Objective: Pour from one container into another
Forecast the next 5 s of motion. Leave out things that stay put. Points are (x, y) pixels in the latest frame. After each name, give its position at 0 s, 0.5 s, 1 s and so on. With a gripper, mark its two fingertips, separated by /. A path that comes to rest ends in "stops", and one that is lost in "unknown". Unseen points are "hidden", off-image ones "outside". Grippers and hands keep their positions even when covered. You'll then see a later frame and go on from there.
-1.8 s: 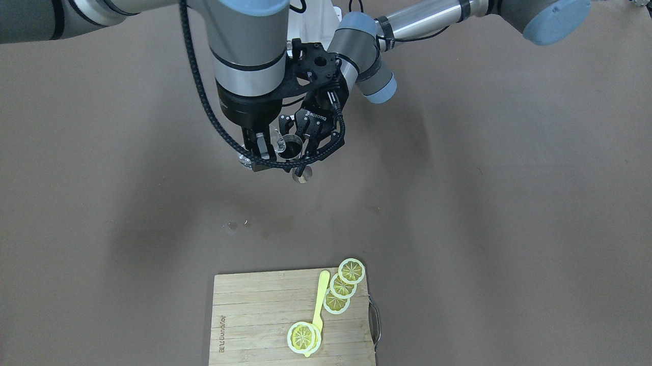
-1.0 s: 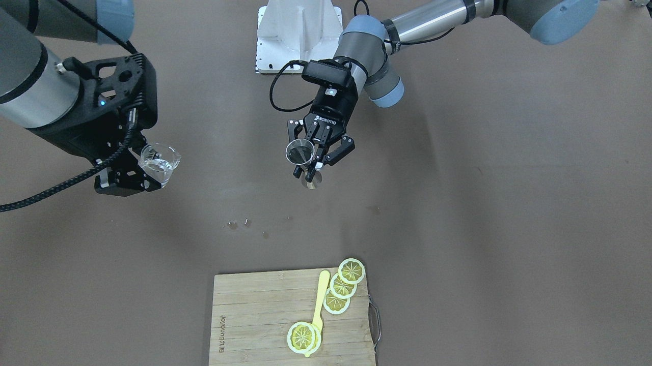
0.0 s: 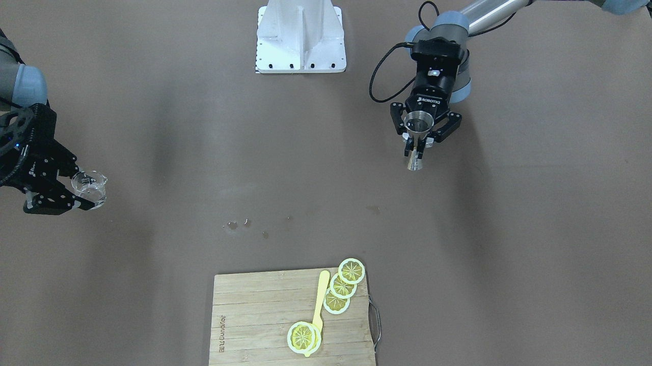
clear glass measuring cup: (90, 188) (77, 198) (70, 203) (67, 204) (65, 205) (72, 208) (79, 210) (86, 213) (88, 215) stops
steel jigger: (417, 138) (474, 137) (517, 135) (551, 132) (581, 130) (577, 140) (573, 150) (570, 160) (571, 169) (573, 178) (575, 186)
robot's left gripper: (419, 159)/(408, 156) (472, 160)/(461, 158) (529, 158)/(520, 157) (564, 153)/(555, 152) (586, 143)/(578, 144) (594, 144)/(587, 145) (587, 150)/(580, 152) (578, 173)/(571, 175) (591, 187)/(585, 190) (590, 194)/(585, 197) (584, 199)/(579, 202)
robot's right gripper: (88, 183)/(87, 205) (77, 195)/(75, 217) (67, 202)/(62, 223) (63, 202)/(55, 222) (68, 200)/(60, 220) (83, 203)/(74, 222) (89, 207)/(79, 225) (88, 210)/(78, 228) (88, 210)/(78, 228) (88, 205)/(74, 229) (88, 198)/(68, 232)

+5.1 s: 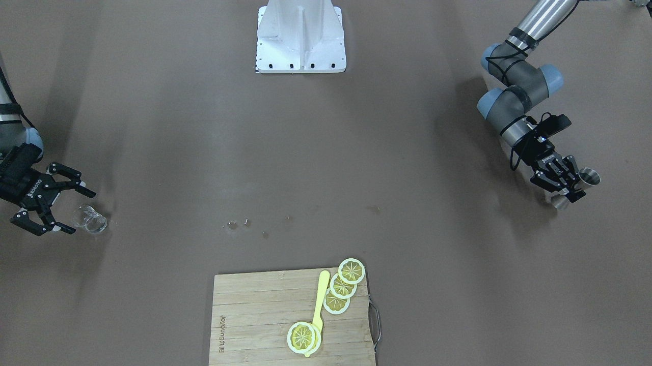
robot's left gripper: (584, 199)/(579, 203) (583, 200)/(577, 203) (585, 196)/(570, 205) (584, 189)/(560, 203) (581, 173)/(552, 185) (568, 162)/(536, 172) (532, 152)/(499, 158) (491, 146)/(454, 154) (466, 155)/(423, 155) (498, 188)/(455, 179) (587, 181)/(550, 180)
robot's right gripper: (87, 198)/(67, 232) (73, 210)/(46, 247) (50, 227)/(11, 269) outside outside outside outside outside outside outside outside

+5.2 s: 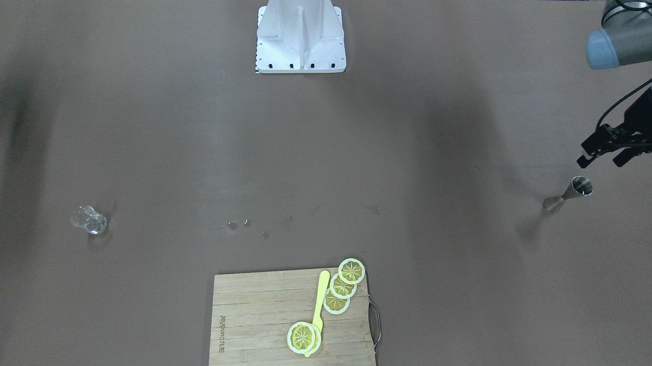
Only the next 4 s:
robot's left gripper: (617, 166)/(583, 167) outside/(637, 133) outside/(641, 121) outside outside outside outside outside outside

